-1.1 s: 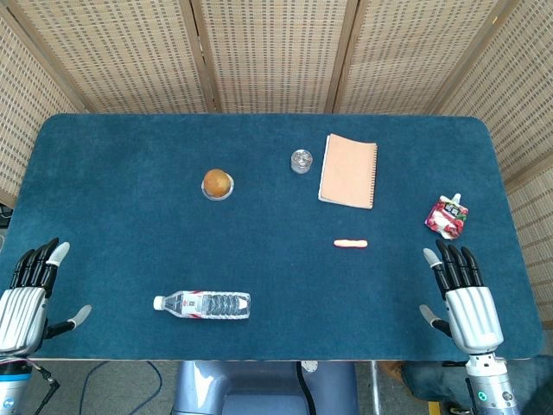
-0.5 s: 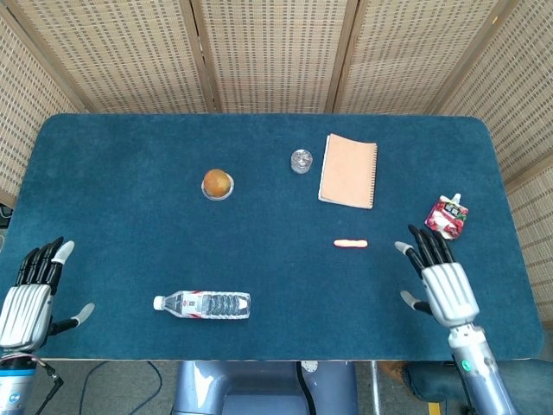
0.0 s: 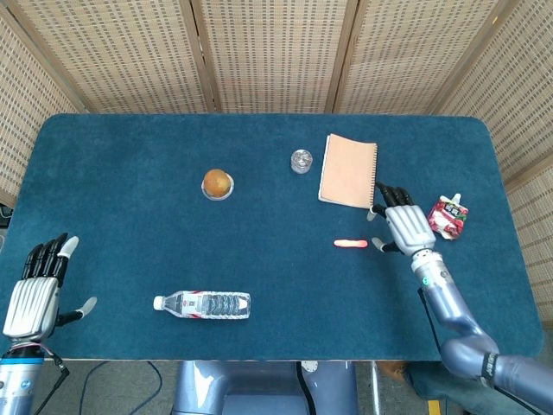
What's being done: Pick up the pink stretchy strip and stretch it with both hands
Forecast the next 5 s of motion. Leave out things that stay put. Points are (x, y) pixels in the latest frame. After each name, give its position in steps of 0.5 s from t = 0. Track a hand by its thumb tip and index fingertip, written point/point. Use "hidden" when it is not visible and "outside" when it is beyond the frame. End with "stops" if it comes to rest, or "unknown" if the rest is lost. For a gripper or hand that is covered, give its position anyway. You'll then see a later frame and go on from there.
pink stretchy strip: (351, 244) (351, 244) (349, 244) (348, 244) (346, 243) (342, 245) (338, 244) (318, 236) (293, 226) (266, 227) (254, 233)
left robot hand: (95, 298)/(77, 238) (98, 296)/(81, 236) (99, 297)/(83, 237) (99, 297)/(83, 237) (100, 297)/(85, 238) (100, 297)/(85, 238) (101, 298)/(86, 239) (125, 272)/(122, 218) (177, 251)/(184, 209) (211, 238)/(217, 208) (239, 236)/(243, 219)
right robot hand: (373, 239)/(369, 219) (368, 246)/(365, 235) (364, 248)/(362, 239) (361, 247)/(359, 239) (357, 246)/(356, 239) (353, 248)/(353, 241) (349, 246)/(349, 240) (330, 239)/(330, 232) (306, 229)/(306, 223) (279, 229)/(279, 223) (267, 235)/(267, 229)

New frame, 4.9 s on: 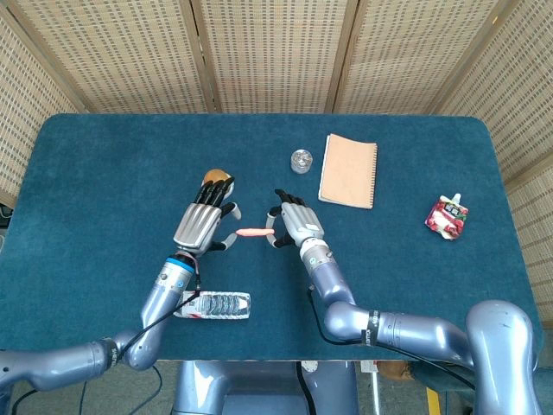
pink stretchy strip: (255, 232) (253, 237) (254, 235) (253, 236) (253, 237) (253, 238) (253, 238) (253, 238) (253, 235) (253, 226) (251, 217)
left robot hand: (236, 234)/(239, 217) (248, 241)/(252, 226) (246, 242)/(249, 231) (246, 242)/(248, 231) (248, 243)/(250, 233) (249, 242)/(250, 234) (249, 241)/(250, 234) (249, 240)/(251, 234) (247, 238)/(248, 232) (234, 227)/(234, 222) (205, 213)/(206, 207)
right robot hand: (268, 234)/(268, 228) (266, 237)/(266, 230) (267, 236)/(267, 229) (265, 237)/(265, 230) (265, 238)/(265, 231) (267, 239)/(267, 233) (266, 239)/(266, 233) (267, 241)/(267, 235) (269, 239)/(268, 233) (281, 231)/(281, 226) (307, 227)/(307, 221)

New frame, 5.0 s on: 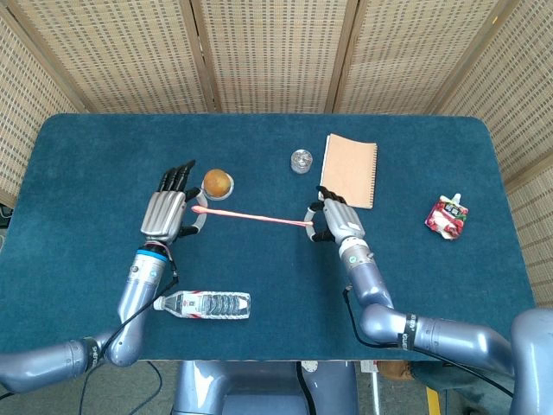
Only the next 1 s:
pink stretchy strip: (251, 217) (240, 207) (162, 196)
left robot hand: (205, 213)/(206, 207) (162, 195)/(162, 189) (116, 183)/(117, 178)
right robot hand: (307, 227)/(307, 221) (332, 225)/(332, 220) (364, 223)/(361, 218)

